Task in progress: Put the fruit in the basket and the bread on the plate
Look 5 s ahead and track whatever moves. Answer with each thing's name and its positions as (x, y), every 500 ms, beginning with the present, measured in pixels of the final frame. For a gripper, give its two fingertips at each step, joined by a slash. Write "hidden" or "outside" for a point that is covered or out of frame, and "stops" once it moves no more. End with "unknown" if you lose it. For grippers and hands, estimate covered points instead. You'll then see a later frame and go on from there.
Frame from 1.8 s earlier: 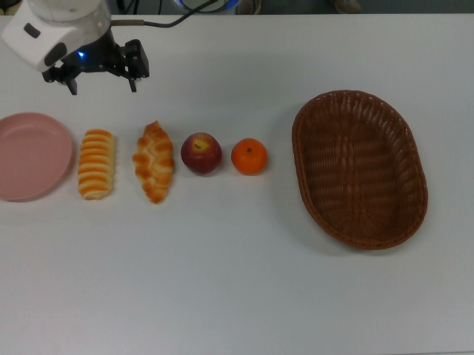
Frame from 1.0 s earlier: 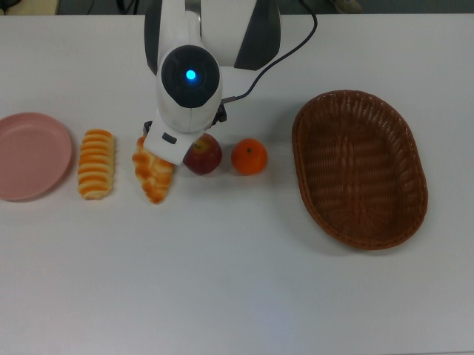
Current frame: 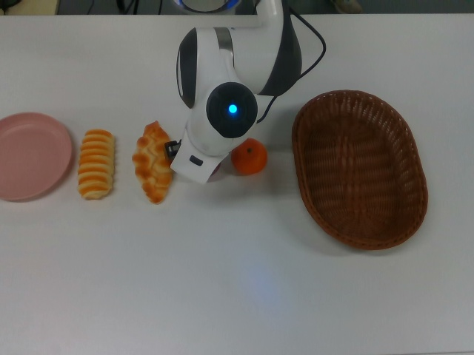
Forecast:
red apple: (202, 155) (221, 163) (290, 150) (344, 150) (370, 163) (378, 167) stops
braided pointed bread: (154, 162) (154, 162) (154, 162) (154, 162) (154, 162) (154, 162) (154, 162) (154, 162) (154, 162) (148, 162) (100, 150)
gripper: (179, 154)/(213, 145) (201, 159)/(236, 148) (296, 135)/(328, 120) (299, 143)/(332, 127) (256, 140)/(297, 129) (137, 141)/(182, 136) (135, 149)/(178, 143) (128, 157)/(170, 151) (138, 158)/(165, 153) (146, 157)/(154, 156) (99, 143)/(109, 143)

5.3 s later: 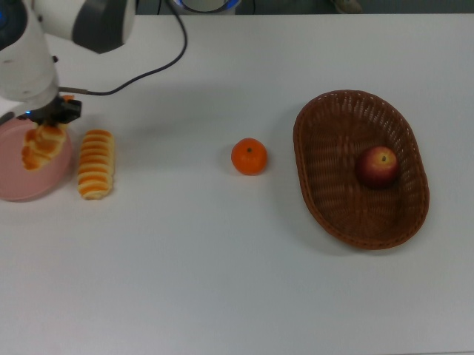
braided pointed bread: (47, 135) (25, 145) (33, 149) stops
orange tangerine: (250, 157) (250, 157) (250, 157) (250, 157) (250, 157) (250, 157) (252, 157) (251, 159) (281, 161) (324, 165) (332, 177)
gripper: (41, 122)/(51, 124) (19, 134)/(30, 135) (18, 136)/(57, 139) (143, 144)/(188, 133) (217, 134)/(255, 115) (233, 147)/(269, 131) (233, 161)/(267, 146) (233, 161)/(263, 149) (252, 157)/(286, 145) (311, 167)/(344, 156) (306, 172)/(339, 162)

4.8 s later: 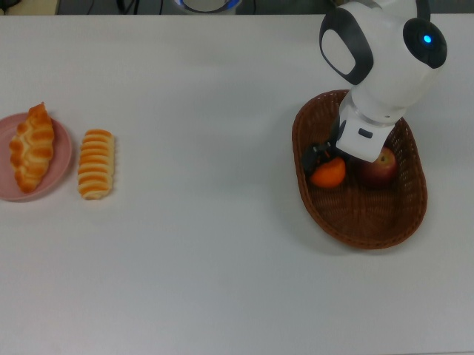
orange tangerine: (327, 170) (334, 182) (326, 181) stops
striped bread roll: (96, 164) (96, 164) (96, 164) (96, 164) (96, 164) (95, 165) (81, 162) (25, 143) (2, 125) (1, 135) (1, 139)
gripper: (309, 172)/(339, 162) (301, 171)/(340, 160) (194, 155)/(242, 154) (94, 151)/(141, 156) (83, 156)/(127, 161) (82, 158)/(106, 160) (88, 160)/(95, 161) (23, 135)/(30, 137) outside outside outside/(24, 144)

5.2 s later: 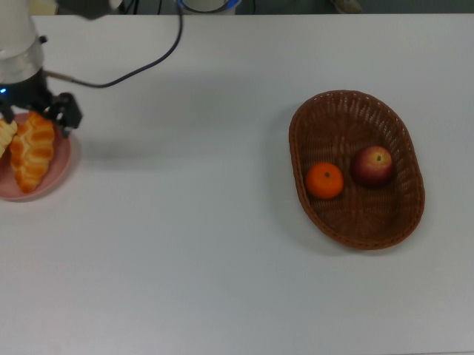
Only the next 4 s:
gripper: (11, 120)/(64, 134) (67, 81)/(122, 88) (65, 85)/(120, 90) stops

